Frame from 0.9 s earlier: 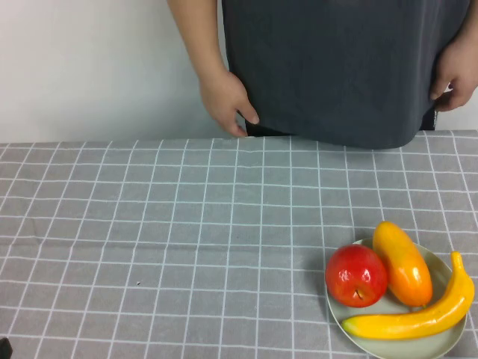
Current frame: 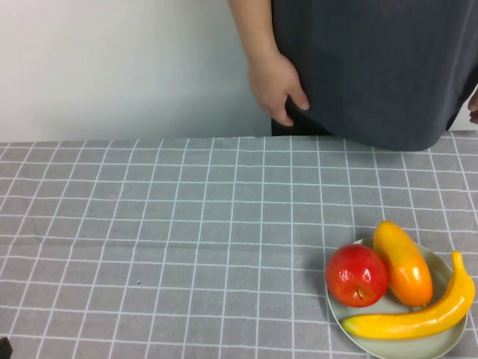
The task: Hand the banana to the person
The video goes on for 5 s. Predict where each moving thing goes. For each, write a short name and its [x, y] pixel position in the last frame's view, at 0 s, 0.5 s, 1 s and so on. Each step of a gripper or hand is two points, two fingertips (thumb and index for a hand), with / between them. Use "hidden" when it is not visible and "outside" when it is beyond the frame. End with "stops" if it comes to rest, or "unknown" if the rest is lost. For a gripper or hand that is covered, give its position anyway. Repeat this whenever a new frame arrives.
yellow banana: [423, 317] [423, 317] [423, 317] [423, 317] [423, 317] [423, 317] [423, 317] [423, 317] [421, 317] [425, 320] [458, 287]
hand on the left: [305, 107]/[291, 124] [310, 103]/[294, 120] [314, 99]/[297, 117] [313, 99]/[296, 117] [312, 98]/[296, 116] [313, 99]/[296, 117] [313, 100]/[296, 118] [311, 112]/[296, 129] [288, 142]/[290, 165] [226, 155]/[258, 200] [210, 162]/[256, 216]
robot's right gripper: outside outside outside outside outside [427, 338]/[435, 297] [415, 348]/[402, 307] [406, 347]/[393, 309] [399, 352]/[387, 315] [392, 330]/[392, 330] [431, 321]/[431, 321]

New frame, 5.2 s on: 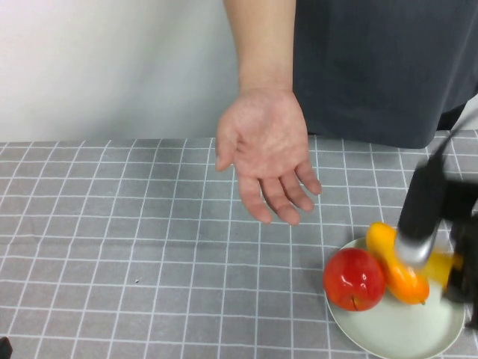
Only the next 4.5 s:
yellow banana: [477, 263] [382, 148] [288, 137] [288, 131] [282, 123] [278, 118] [274, 124] [271, 131] [269, 135] [270, 137]
hand on the left: [220, 168]/[267, 221] [229, 164]/[278, 220] [223, 148]/[270, 206] [218, 145]/[264, 192] [200, 148]/[251, 175] [198, 144]/[248, 171] [196, 150]/[245, 176] [195, 156]/[243, 181] [193, 160]/[241, 185] [194, 162]/[242, 186]
robot's right gripper: [453, 282]/[454, 277] [354, 138]/[354, 138] [254, 145]/[254, 145] [258, 167]/[257, 115] [363, 160]/[363, 160] [432, 192]/[432, 192] outside outside outside outside

